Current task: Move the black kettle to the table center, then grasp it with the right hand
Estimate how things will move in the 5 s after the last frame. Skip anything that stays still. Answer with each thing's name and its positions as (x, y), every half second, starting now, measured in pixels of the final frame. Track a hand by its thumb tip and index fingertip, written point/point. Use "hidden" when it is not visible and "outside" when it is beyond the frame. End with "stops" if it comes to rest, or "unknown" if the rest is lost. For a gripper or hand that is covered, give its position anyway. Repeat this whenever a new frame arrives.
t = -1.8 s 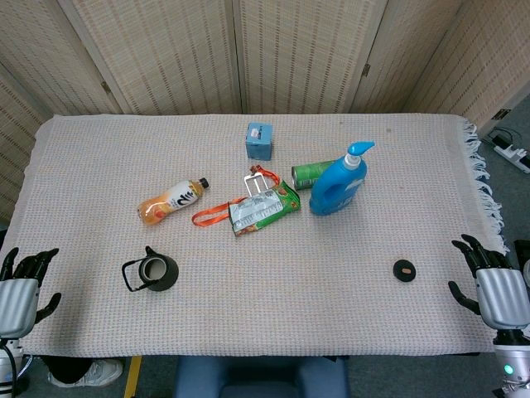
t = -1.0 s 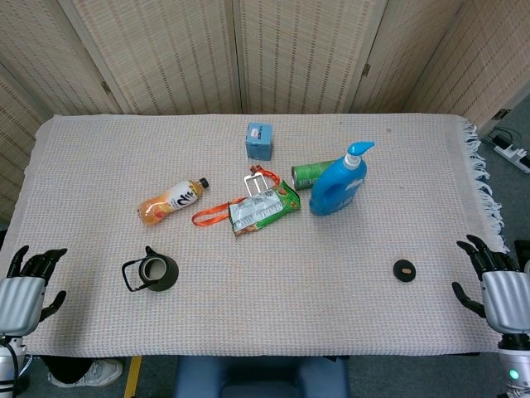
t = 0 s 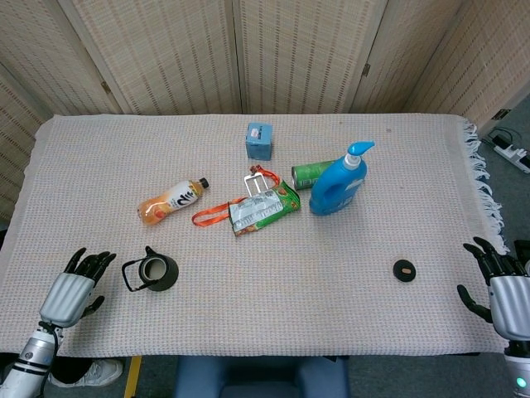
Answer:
black kettle: (156, 271) (156, 271) (156, 271) (157, 271) (159, 270) (173, 271) (206, 271) (240, 270) (276, 273) (300, 276) (301, 276)
left robot hand: (103, 297)/(115, 255) (115, 291)/(128, 255) (126, 285)/(137, 259) (134, 284)/(143, 262) (143, 284)/(154, 260) (161, 279)/(173, 259) (198, 271)/(213, 254) (243, 268)/(259, 254) (279, 272)/(295, 257) (299, 276)/(315, 259) (299, 278)/(318, 260)
right robot hand: (459, 286)/(464, 245) (462, 287)/(468, 245) (464, 287)/(471, 245) (466, 287)/(474, 245) (468, 288)/(476, 246) (470, 289)/(479, 247) (473, 291)/(481, 250) (476, 293)/(485, 252) (478, 293)/(488, 252) (481, 292)/(492, 251) (482, 292)/(493, 251)

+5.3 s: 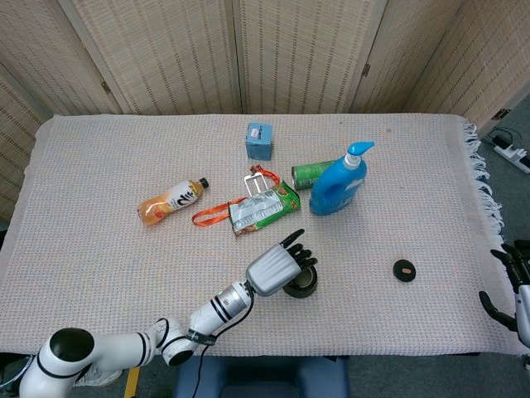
round black lid: (404, 270) (404, 270) (404, 270) (404, 270) (404, 270) (404, 270) (405, 272) (380, 267) (330, 270) (306, 274) (302, 275)
left robot hand: (294, 280)/(316, 261) (268, 280)/(297, 245) (205, 265)/(230, 223) (136, 256)/(146, 209) (106, 263)/(109, 215) (102, 267)/(106, 218) (100, 267)/(103, 218) (96, 267)/(97, 218) (90, 268)/(89, 218) stops
right robot hand: (480, 292)/(491, 250) (473, 291)/(481, 250) (448, 292)/(448, 251) (418, 295)/(409, 256) (409, 293)/(396, 257) (406, 288)/(395, 255) (404, 286)/(395, 258) (378, 280)/(370, 256) (333, 283)/(318, 257) (313, 288)/(292, 260) (312, 288)/(285, 258)

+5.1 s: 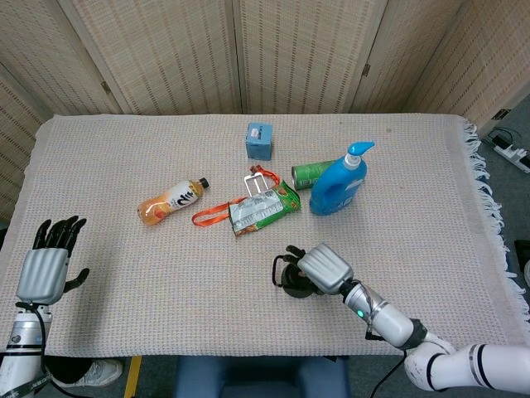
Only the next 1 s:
right robot hand: (311, 289)/(284, 258) (307, 299)/(286, 270) (313, 296)/(294, 266)

